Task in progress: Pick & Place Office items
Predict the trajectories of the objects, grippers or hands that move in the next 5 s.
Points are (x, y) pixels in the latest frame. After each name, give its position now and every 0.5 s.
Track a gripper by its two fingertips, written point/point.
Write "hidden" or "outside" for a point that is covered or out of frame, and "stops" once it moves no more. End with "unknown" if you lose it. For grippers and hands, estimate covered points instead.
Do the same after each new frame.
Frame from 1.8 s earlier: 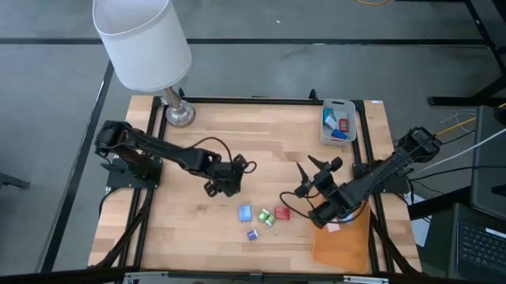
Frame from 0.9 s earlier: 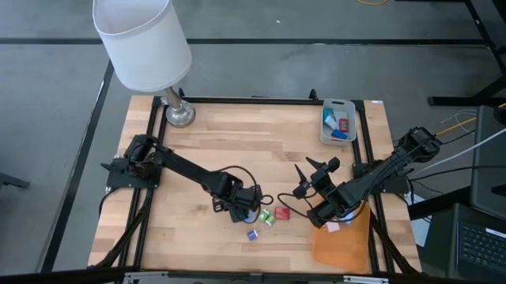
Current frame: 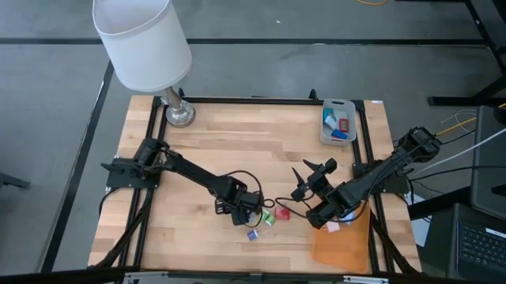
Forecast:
light blue charger: hidden hidden hidden (270, 196) (289, 189) (300, 187) (309, 185) (317, 184) (326, 183) (345, 203) (353, 211)
green charger: (264, 215) (265, 214) (267, 212) (275, 204) (280, 200) stops
robot's left gripper: (252, 205)/(237, 208) (251, 212)/(238, 214) (257, 210)/(247, 213) (273, 192)/(264, 198) (295, 186)/(288, 196) (307, 180)/(301, 191) (325, 187)/(319, 198) (336, 202)/(329, 212) (336, 202)/(328, 212) (338, 201)/(328, 213) (336, 189)/(328, 201)
robot's right gripper: (293, 167)/(302, 159) (293, 167)/(302, 159) (292, 168)/(301, 160) (291, 155)/(302, 147) (299, 152)/(310, 144) (318, 162)/(327, 152) stops

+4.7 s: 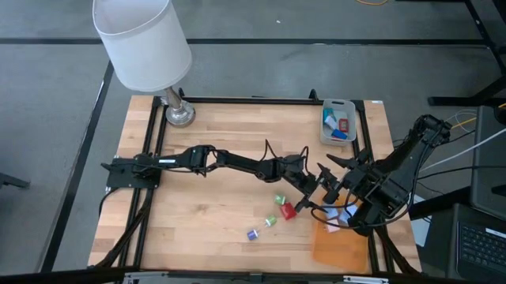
robot's left gripper: (338, 200)/(329, 213) (329, 181)/(322, 191) (318, 161)/(310, 170) (306, 135)/(299, 146) (275, 108)/(273, 124) (218, 123)/(221, 140) (198, 159)/(201, 174) (198, 170)/(199, 185) (198, 170)/(199, 186) (197, 178)/(194, 193) (194, 188)/(189, 201)
robot's right gripper: (318, 163)/(326, 154) (318, 164)/(325, 155) (317, 159)/(325, 151) (316, 161)/(323, 153) (314, 164)/(322, 155) (292, 208)/(294, 193) (295, 248)/(289, 236) (290, 243)/(284, 231) (283, 226)/(280, 213) (303, 208)/(301, 197) (309, 219)/(304, 208)

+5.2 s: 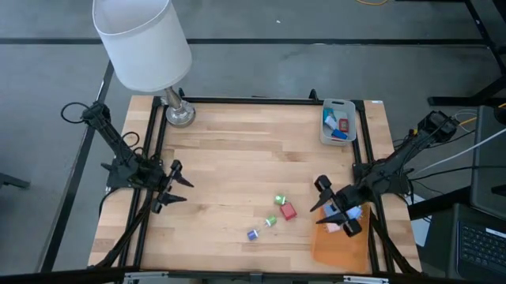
robot's left gripper: (194, 188)/(188, 200) (193, 191)/(187, 203) (190, 195)/(182, 207) (200, 174)/(198, 186) (210, 181)/(209, 193) (235, 193)/(233, 205) (255, 187)/(253, 197) (274, 187)/(271, 197) (282, 195)/(278, 205) (278, 195)/(275, 204) (284, 195)/(281, 205)
robot's right gripper: (316, 223)/(309, 212) (305, 197)/(304, 186) (300, 182)/(301, 171) (298, 174)/(299, 164) stops

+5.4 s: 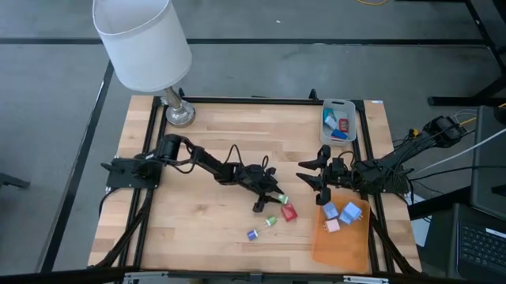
green charger: (283, 199) (283, 193) (274, 176) (271, 175) (270, 178) (270, 176) (270, 179) (269, 180) (269, 174) (276, 174) (301, 192)
robot's left gripper: (283, 196)/(281, 203) (285, 192)/(281, 198) (276, 171)/(272, 175) (271, 167)/(267, 171) (271, 175)/(266, 178) (272, 172)/(267, 176) (271, 177)/(266, 180) (271, 177)/(266, 180) (274, 174)/(264, 181) (275, 142)/(270, 150) (272, 147)/(268, 156)
robot's right gripper: (296, 174)/(297, 164) (294, 174)/(296, 164) (276, 184)/(278, 173) (271, 186)/(275, 170) (269, 186)/(273, 170) (268, 187)/(271, 170) (265, 186)/(268, 170) (265, 184)/(268, 171) (266, 180)/(268, 171) (272, 174)/(274, 166) (301, 196)/(305, 189)

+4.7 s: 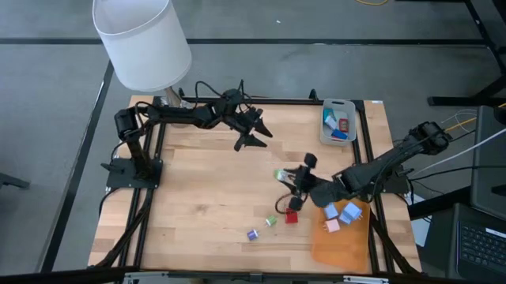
green charger: (281, 175) (314, 204) (325, 217) (328, 229) (323, 236) stops
robot's left gripper: (273, 138)/(268, 147) (274, 152)/(268, 161) (274, 154)/(268, 163) (270, 162)/(263, 172) (271, 180)/(266, 193) (273, 183)/(276, 196) (274, 201)/(280, 211) (273, 210)/(279, 221) (270, 213)/(276, 223) (270, 212)/(276, 221) (288, 211)/(290, 218)
robot's right gripper: (279, 179)/(282, 171) (311, 208)/(315, 201) (335, 232)/(338, 226) (327, 231)/(335, 222) (313, 214)/(318, 204) (299, 197)/(306, 185) (306, 212)/(311, 198) (306, 218)/(310, 203) (305, 219)/(310, 204) (305, 218)/(310, 203) (313, 207)/(319, 195)

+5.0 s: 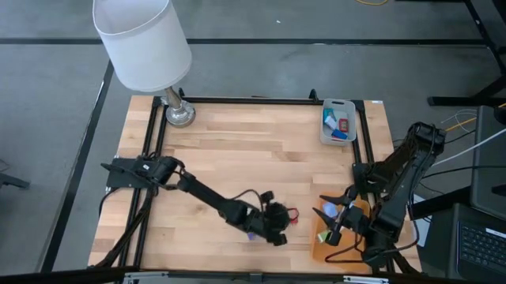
green charger: hidden (308, 212) (315, 208) (327, 215) hidden (326, 224) stops
robot's left gripper: (288, 211)/(290, 218) (315, 210)/(314, 217) (321, 206)/(320, 213) (339, 216)/(337, 223) (338, 212)/(336, 223) (339, 208)/(336, 222) (314, 226)/(309, 238) (305, 228)/(300, 240) (301, 221)/(297, 233) (308, 210)/(305, 225) (239, 189)/(241, 208)
robot's right gripper: (313, 207)/(319, 195) (318, 200)/(324, 188) (317, 198)/(323, 186) (316, 197)/(322, 185) (316, 198)/(322, 186) (315, 199)/(321, 188) (322, 207)/(327, 194) (326, 210)/(330, 197) (332, 213)/(335, 200) (334, 216)/(337, 202) (332, 211)/(335, 198)

